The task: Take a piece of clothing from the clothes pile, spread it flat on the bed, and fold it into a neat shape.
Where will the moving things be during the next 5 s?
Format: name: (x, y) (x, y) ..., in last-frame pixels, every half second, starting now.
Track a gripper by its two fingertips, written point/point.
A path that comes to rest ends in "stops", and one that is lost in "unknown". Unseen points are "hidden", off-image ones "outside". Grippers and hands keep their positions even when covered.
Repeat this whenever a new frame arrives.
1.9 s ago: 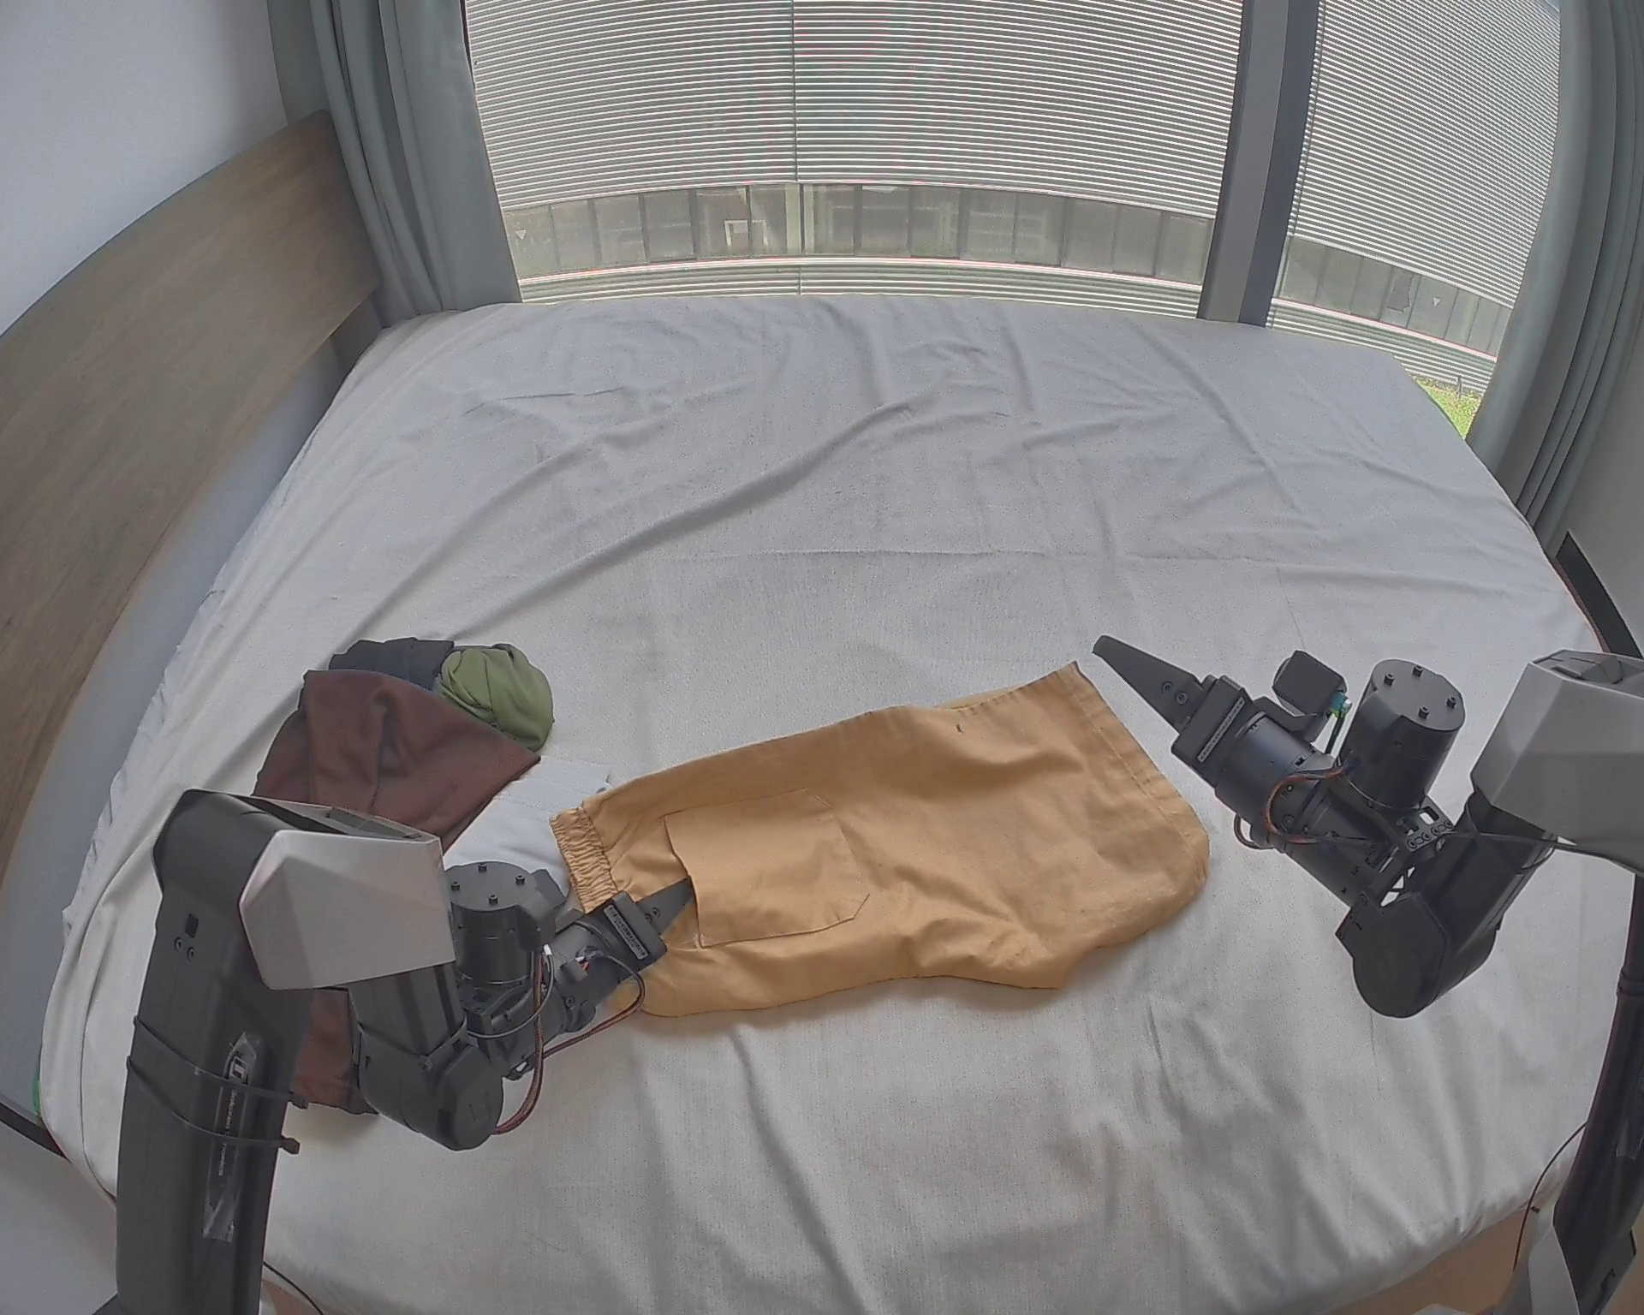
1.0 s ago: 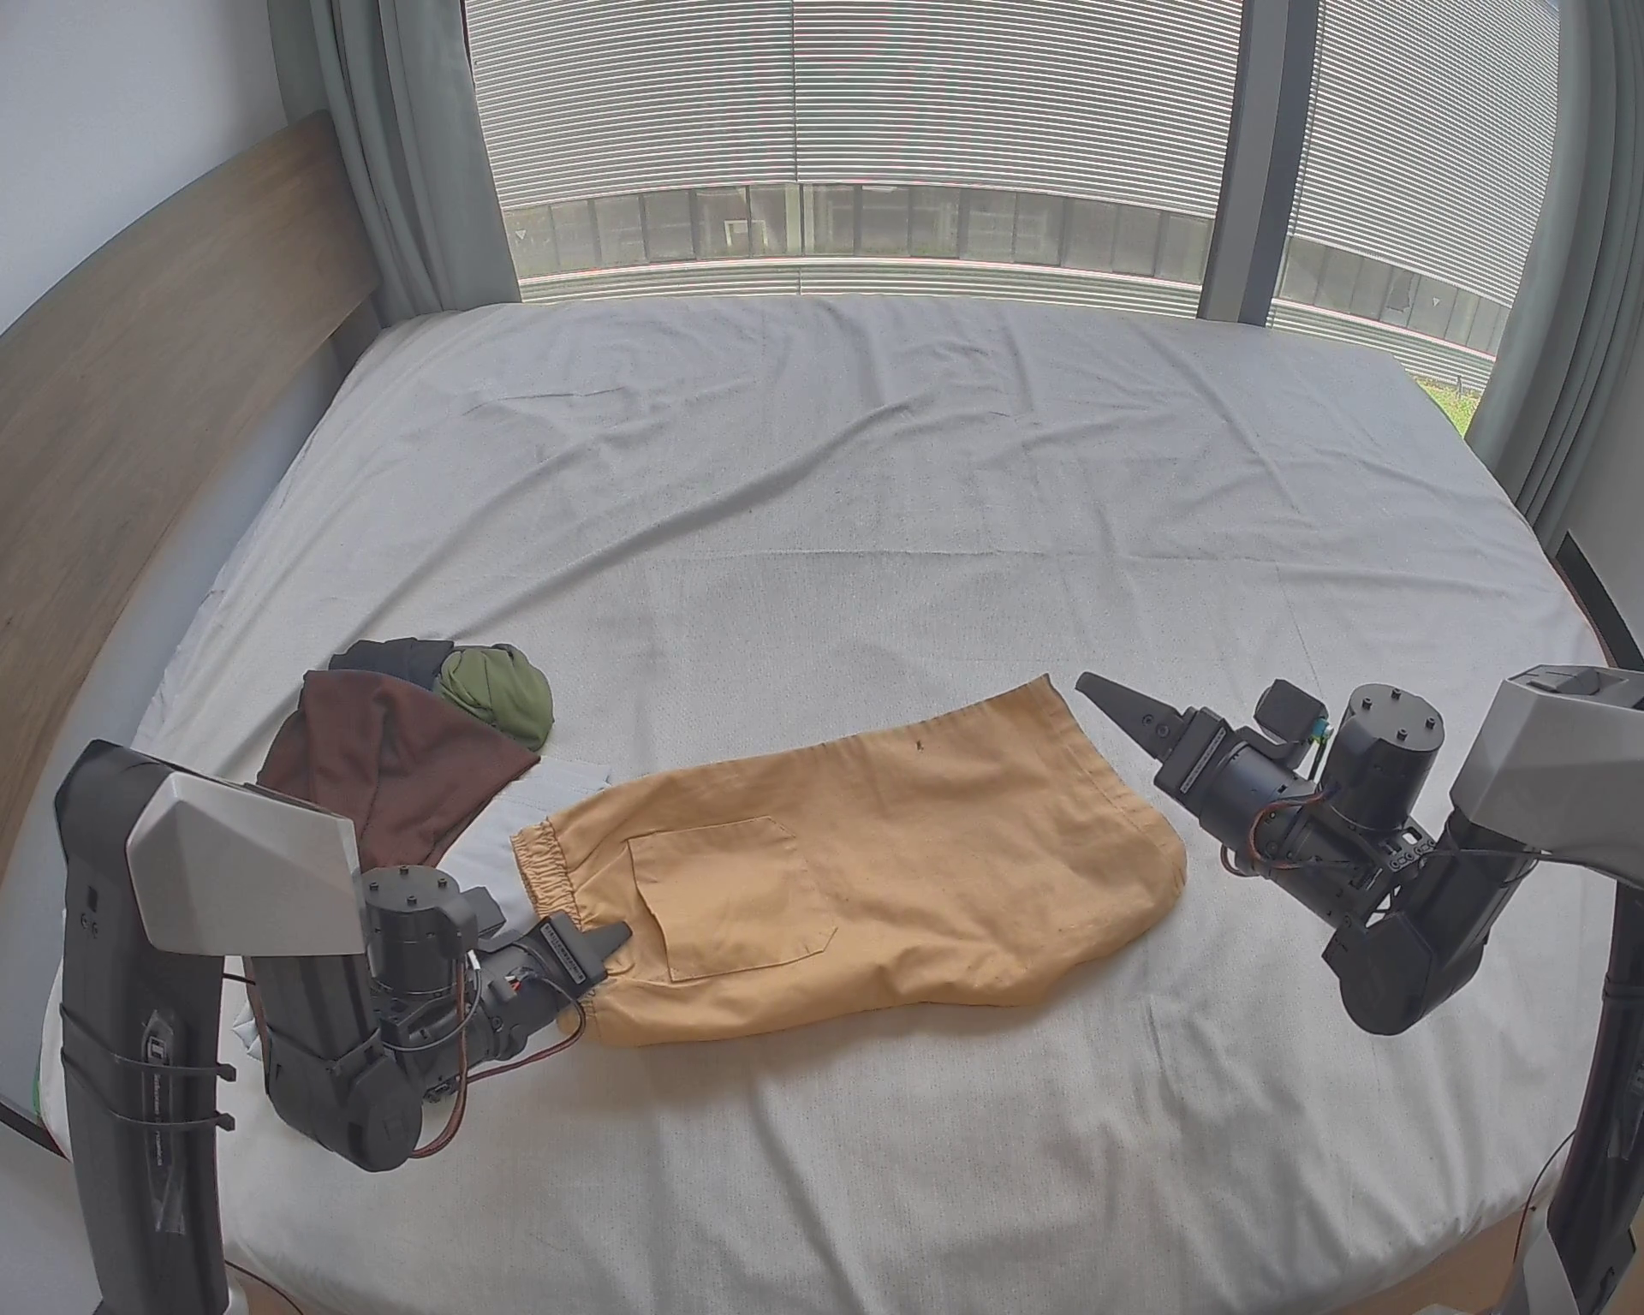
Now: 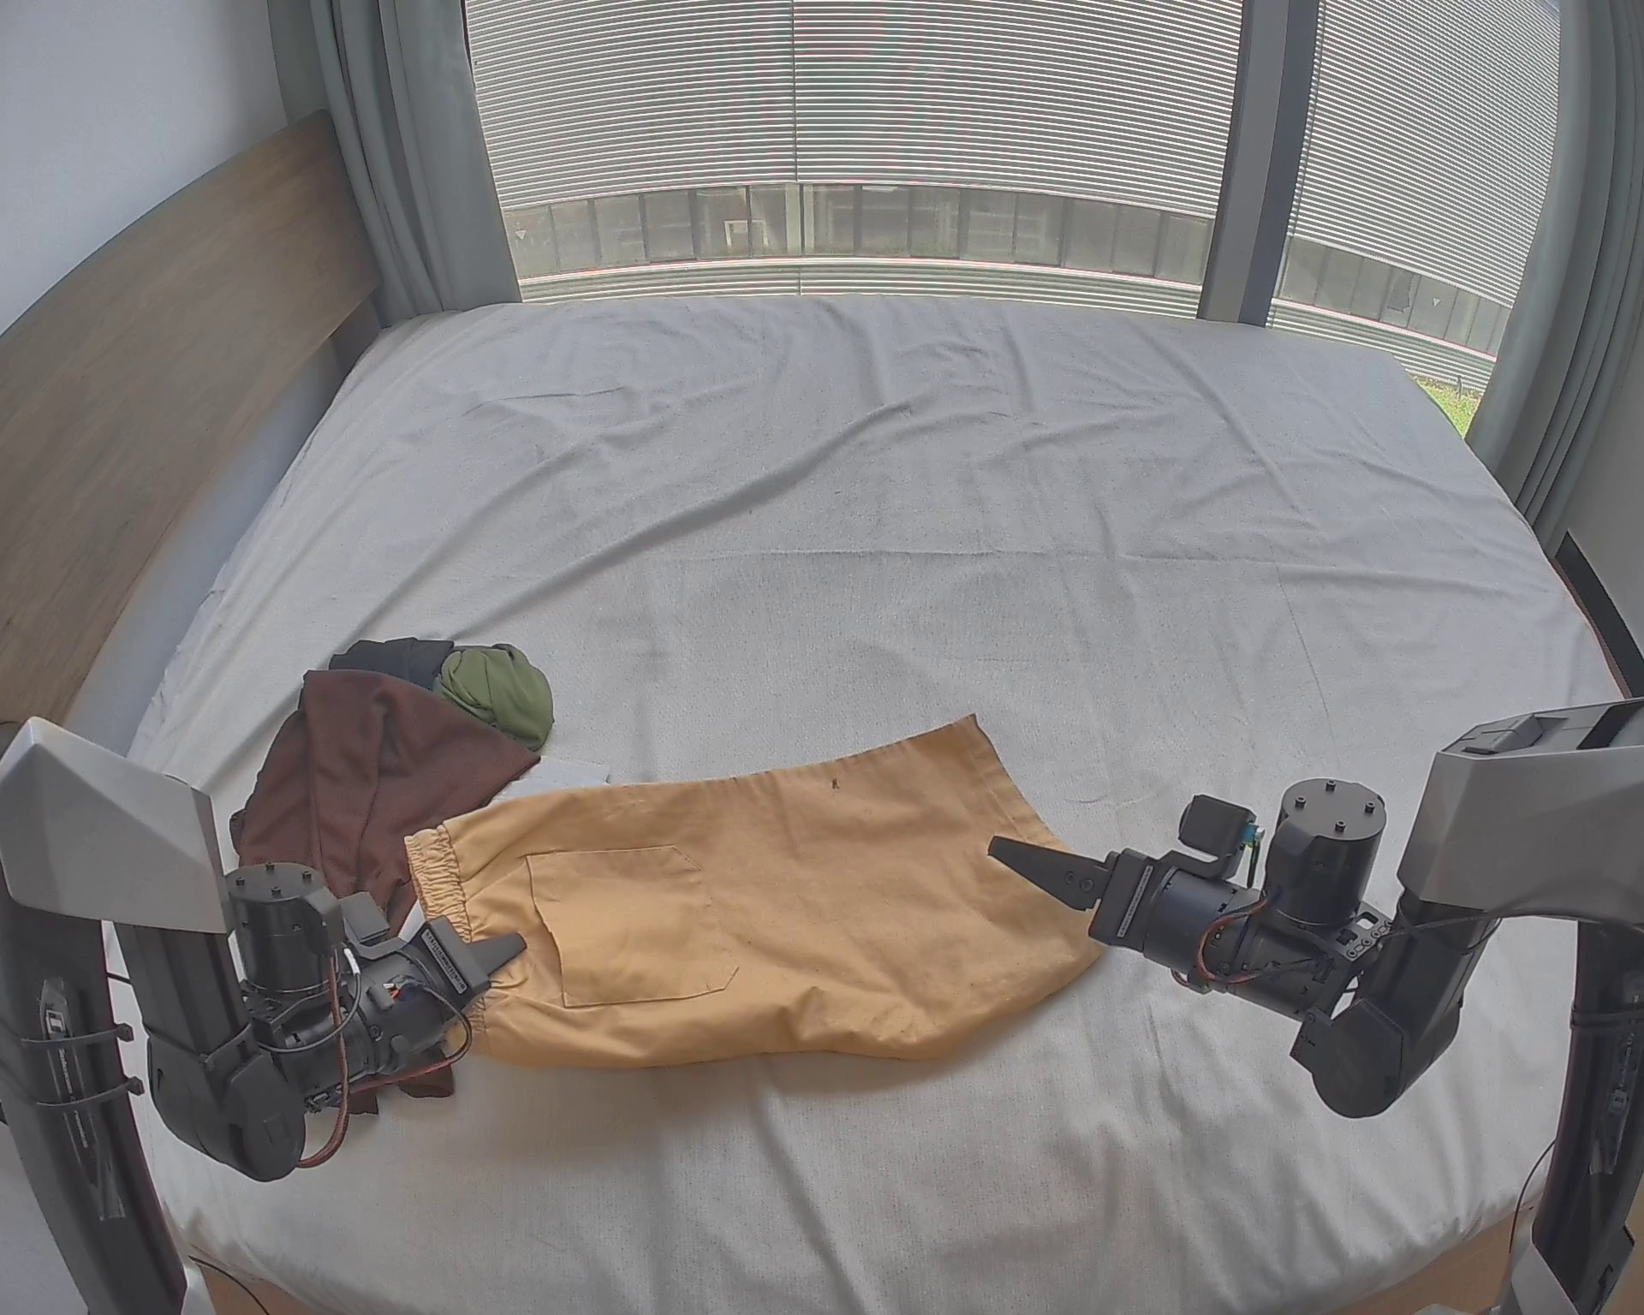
tan shorts: (776, 904) (814, 901) (849, 896) (879, 888) (909, 881) (914, 887) stops
robot's left gripper: (511, 947)/(518, 940) (593, 882)/(601, 875) (723, 828)/(733, 822) (833, 815)/(842, 808) (901, 818)/(911, 813) (932, 838)/(943, 833) (922, 856)/(959, 836) (878, 874)/(961, 831) (749, 901)/(837, 872) (598, 897)/(691, 885) (578, 923)/(675, 927)
robot's right gripper: (999, 837)/(1065, 857) (1006, 820)/(1071, 841) (1040, 761)/(1103, 790) (1103, 702)/(1160, 739) (1117, 687)/(1173, 726) (1117, 686)/(1173, 725) (1117, 686)/(1173, 725) (1111, 695)/(1167, 733) (1078, 733)/(1138, 767) (1054, 808)/(1122, 831) (1058, 893)/(1131, 910)

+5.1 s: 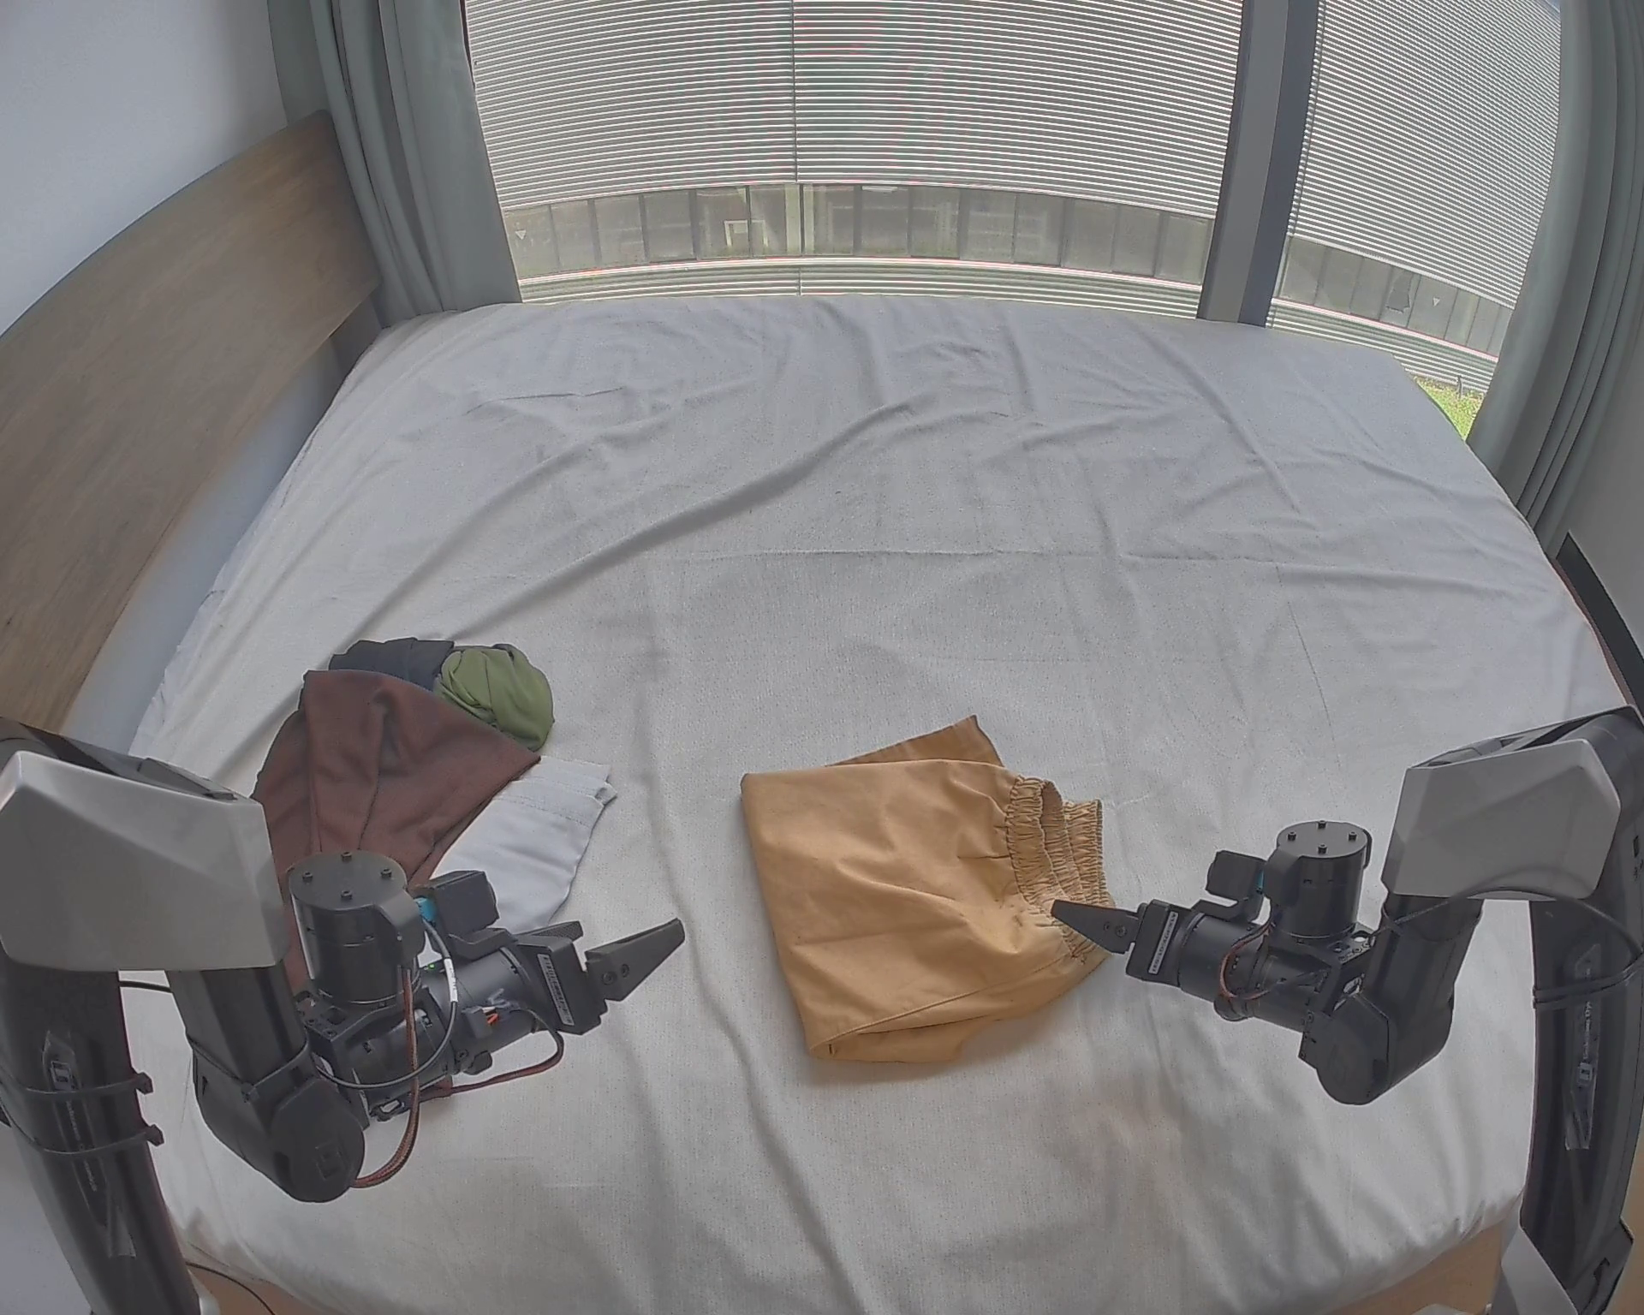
tan shorts: (922, 896) (922, 896) (922, 896) (922, 896) (920, 896) (917, 892) (925, 859) (954, 767) (935, 688) (920, 611) (905, 621)
robot's left gripper: (579, 924)/(676, 928) (583, 927)/(680, 931) (587, 931)/(684, 935) (586, 929)/(684, 933) (586, 927)/(684, 932) (572, 916)/(668, 918) (559, 903)/(654, 903) stops
robot's right gripper: (1059, 899)/(1132, 916) (1046, 927)/(1119, 943) (1018, 920)/(1088, 941) (973, 919)/(1041, 939) (988, 926)/(1022, 937) (994, 924)/(1003, 928) (999, 849)/(1008, 854) (1005, 704)/(1013, 710) (973, 612)/(982, 619) (957, 518)/(966, 527) (933, 543)/(943, 551)

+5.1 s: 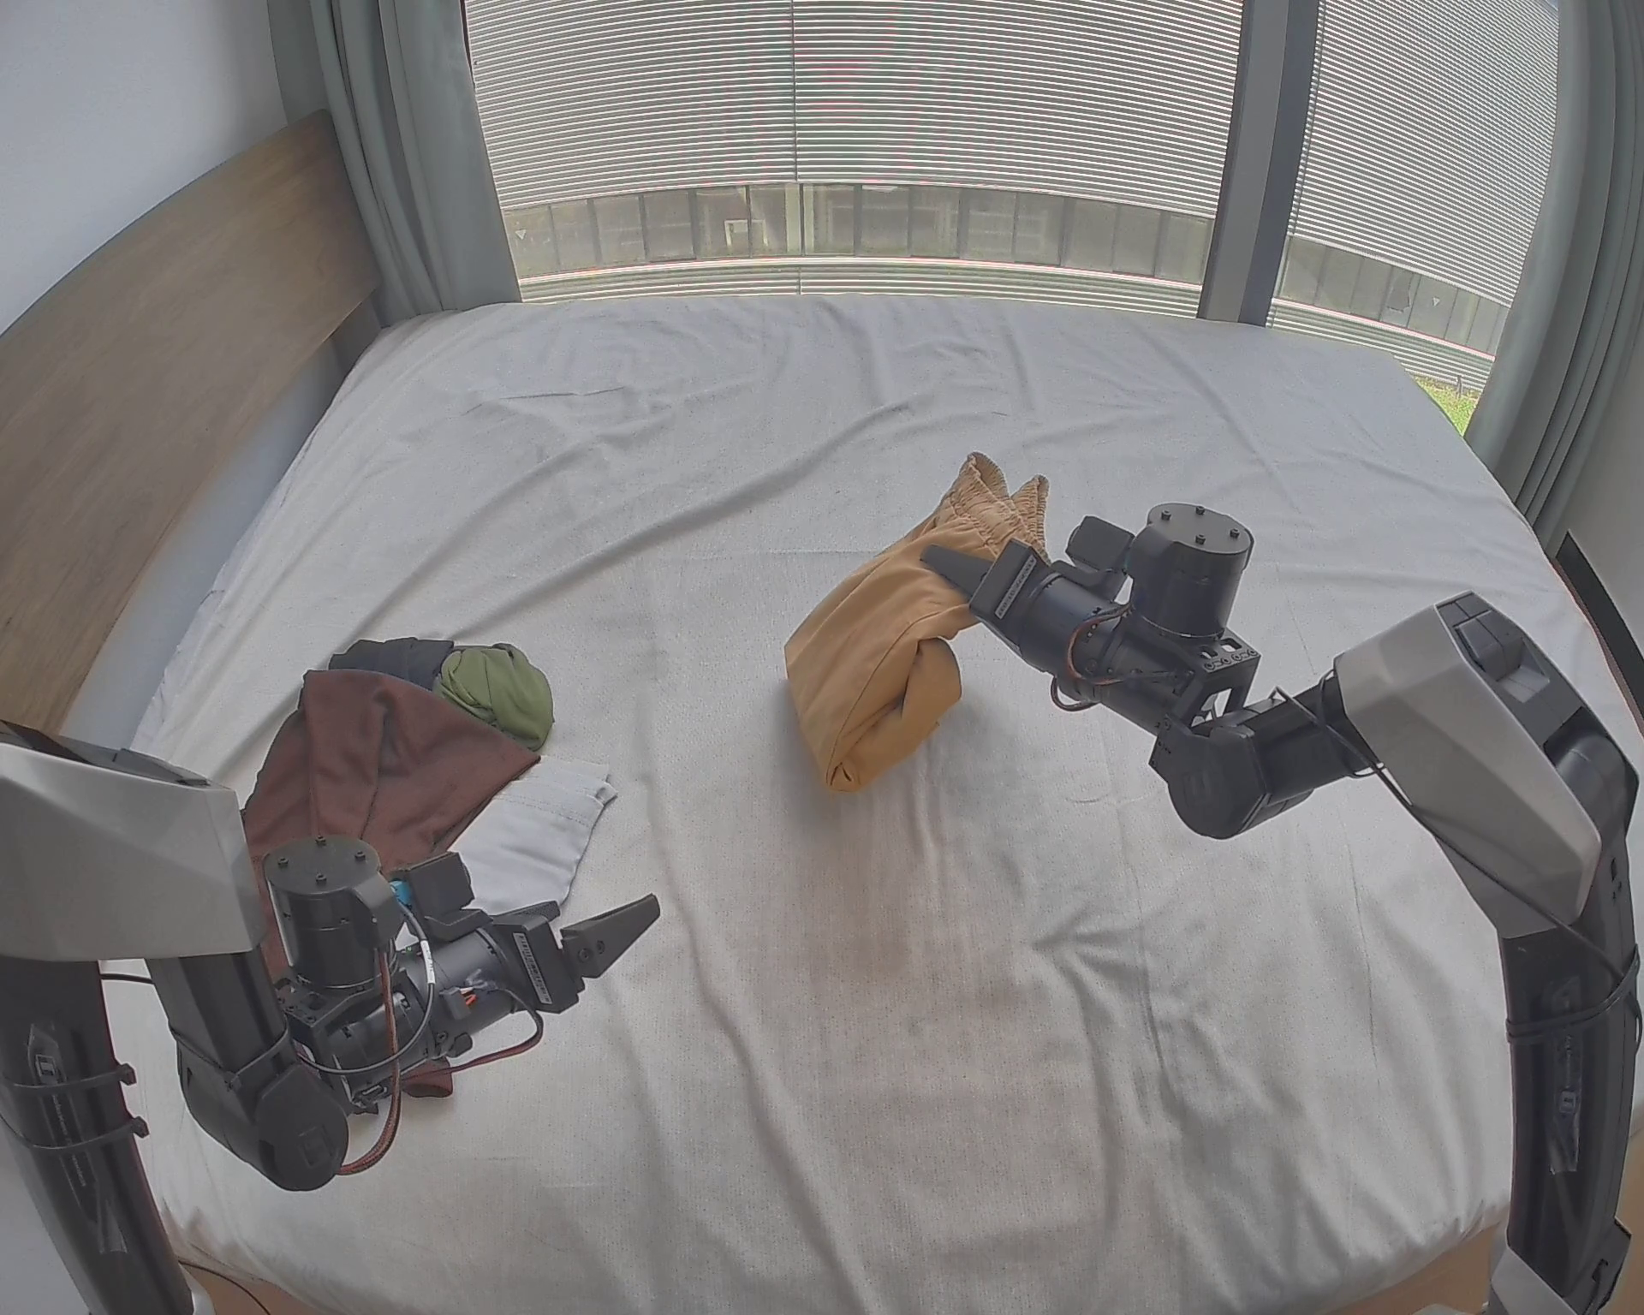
tan shorts: (902, 627) (908, 647) (915, 668) (922, 676) (927, 681) (943, 686) (943, 686) (943, 686) (946, 686) stops
robot's left gripper: (556, 904)/(651, 903) (556, 906)/(652, 906) (558, 905)/(654, 905) (555, 900)/(650, 900) (555, 900)/(651, 900) (555, 898)/(651, 898) (552, 889)/(648, 889) (550, 883)/(645, 882) (550, 883)/(645, 881) (550, 885)/(645, 883) (535, 836)/(627, 828)
robot's right gripper: (931, 545)/(940, 554) (937, 489)/(945, 498) (964, 619)/(972, 628) (975, 648)/(984, 656) (976, 670)/(995, 684) (979, 725)/(1051, 768) (978, 701)/(1054, 744) (958, 540)/(1024, 595) (954, 642)/(1017, 688) (972, 676)/(1035, 721) (976, 617)/(1043, 669)

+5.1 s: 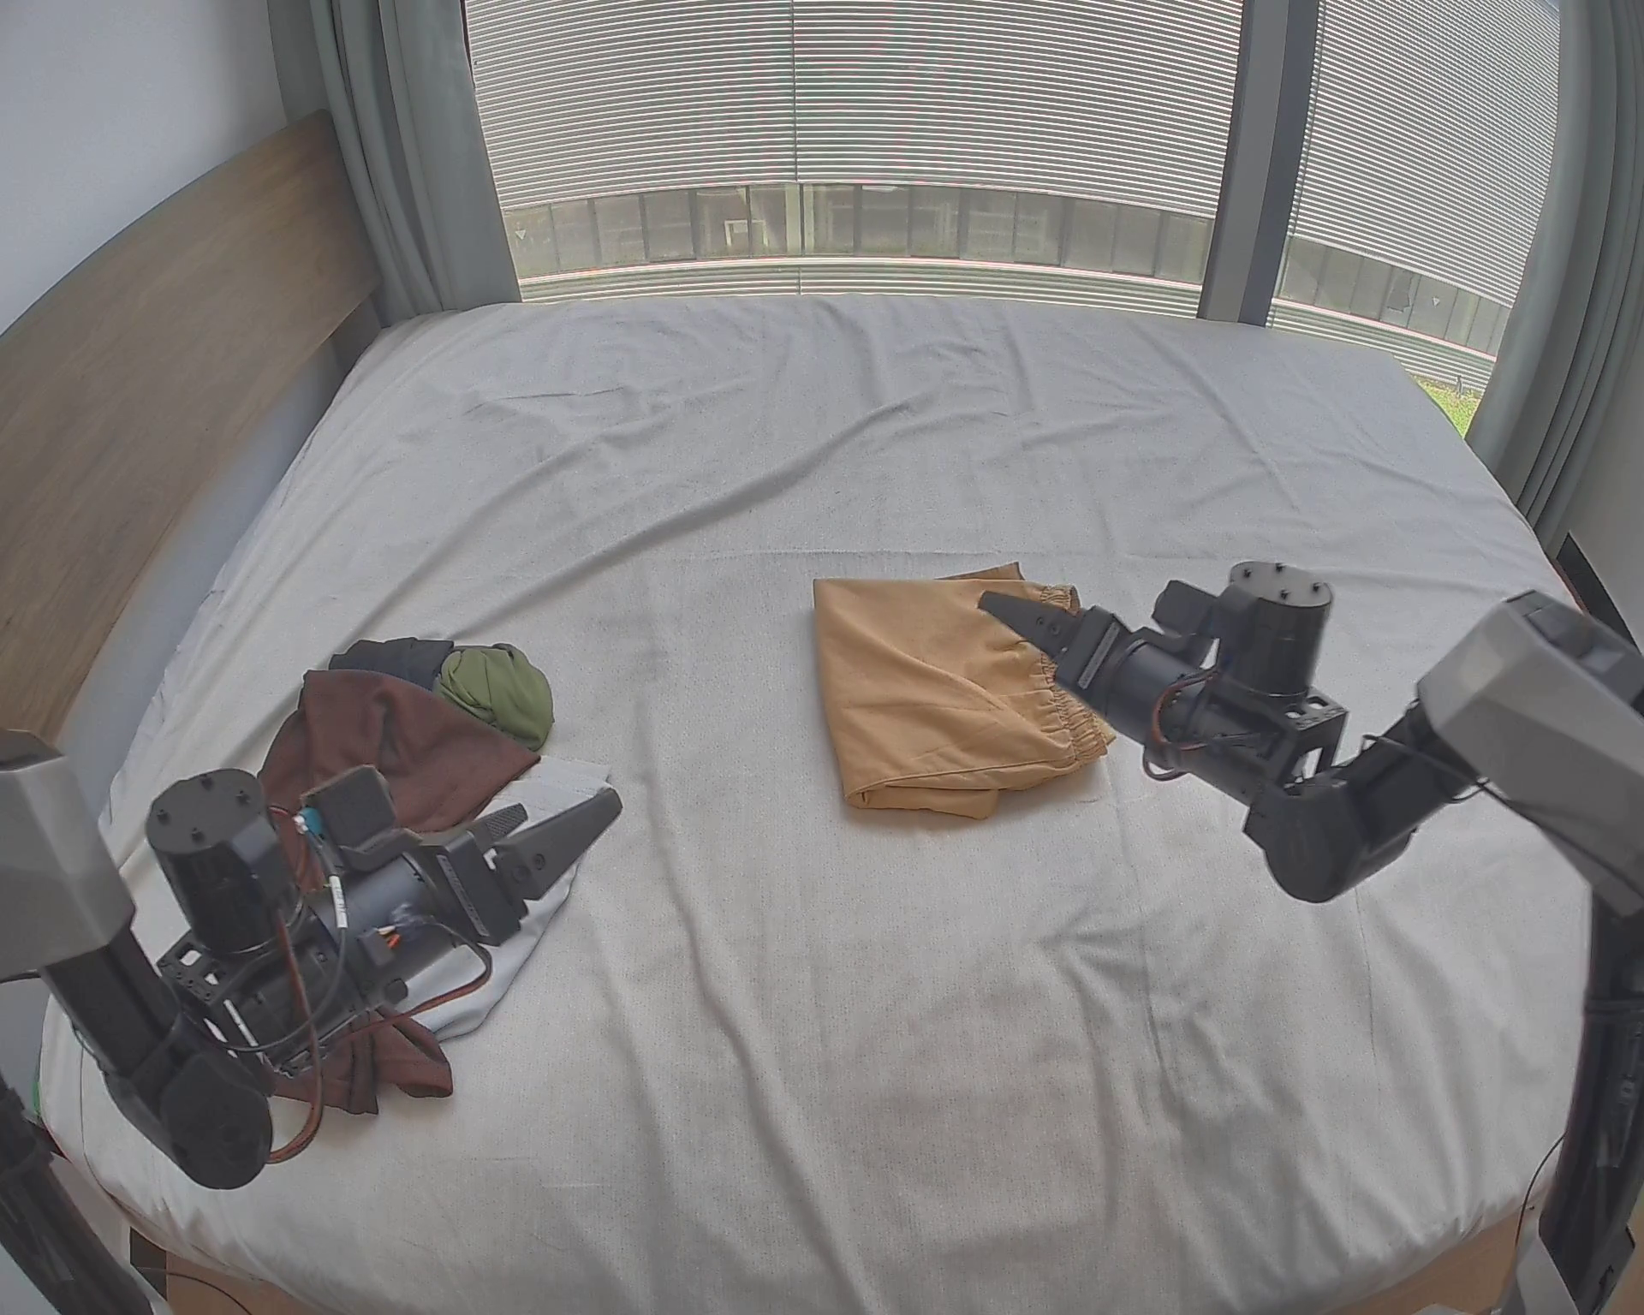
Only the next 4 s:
robot's left gripper: (521, 810)/(612, 801) (371, 745)/(426, 761) (242, 934)/(267, 995) (134, 1042)/(145, 1139) (97, 1076)/(186, 1173) (66, 1101)/(181, 1160) stops
robot's right gripper: (990, 594)/(1058, 648) (1248, 537)/(1309, 578) (1617, 660)/(1624, 662) (1559, 1070)/(1604, 1011) (1570, 1076)/outside (1560, 1087)/(1642, 1035) stops

